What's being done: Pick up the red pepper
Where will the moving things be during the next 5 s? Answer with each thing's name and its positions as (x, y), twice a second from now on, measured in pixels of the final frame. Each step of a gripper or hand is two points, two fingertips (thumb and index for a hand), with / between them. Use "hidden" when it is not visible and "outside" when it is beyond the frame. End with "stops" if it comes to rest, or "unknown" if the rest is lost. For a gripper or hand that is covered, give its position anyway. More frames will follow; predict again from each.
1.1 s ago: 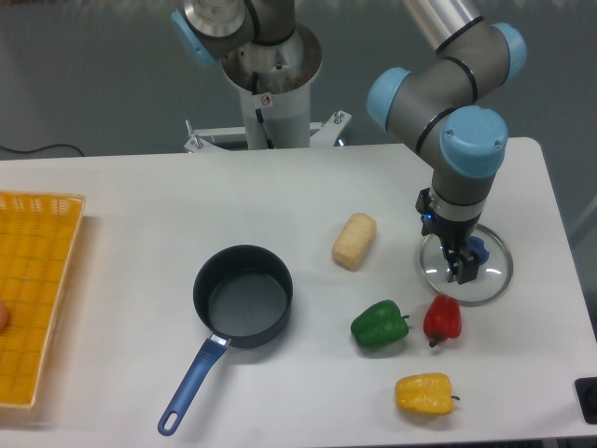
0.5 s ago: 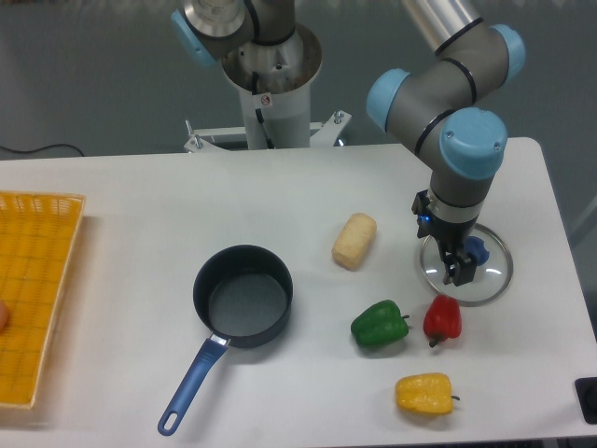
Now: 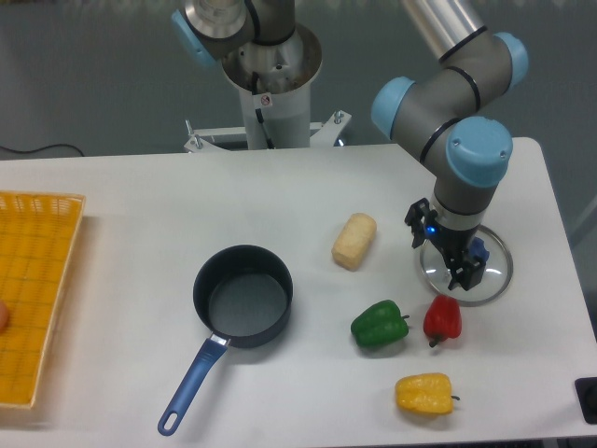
red pepper: (442, 319) (442, 319) (442, 319) (442, 319) (442, 319) (442, 319) (436, 318) (437, 317) (441, 309) (434, 294) (411, 289)
dark saucepan with blue handle: (234, 314) (234, 314) (234, 314) (234, 314) (234, 314) (234, 314) (234, 314) (234, 314) (236, 312) (246, 303) (256, 295)
human hand: outside outside outside outside outside outside outside outside (173, 410)/(170, 399) (185, 396)/(181, 390) (195, 398)/(180, 404)
gripper: (454, 284)/(421, 246) (458, 294)/(412, 266) (465, 301)/(416, 278) (470, 314)/(421, 294) (471, 321)/(423, 301) (468, 325)/(421, 305) (456, 324)/(423, 310) (453, 322)/(427, 312) (460, 316)/(434, 306) (453, 296)/(425, 285) (429, 296)/(404, 281)

